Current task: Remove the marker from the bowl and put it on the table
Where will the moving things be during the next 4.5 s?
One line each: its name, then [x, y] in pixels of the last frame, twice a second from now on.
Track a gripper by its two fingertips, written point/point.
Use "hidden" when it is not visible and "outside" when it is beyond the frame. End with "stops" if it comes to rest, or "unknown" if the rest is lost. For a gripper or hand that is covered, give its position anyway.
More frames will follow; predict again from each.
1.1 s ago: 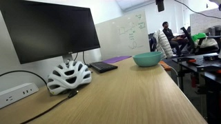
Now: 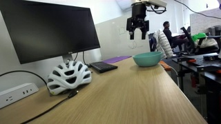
white marker: hidden hidden hidden hidden hidden [141, 53] [137, 46] [131, 46] [126, 56] [123, 60]
gripper: [143, 39]/[132, 39] [147, 49]/[134, 51] [155, 54]/[141, 57] [155, 60]/[142, 63] [149, 64]/[143, 65] [145, 61]/[142, 62] [137, 48]/[134, 48] [133, 51]/[130, 51] [127, 60]/[124, 60] [126, 62]/[122, 62]

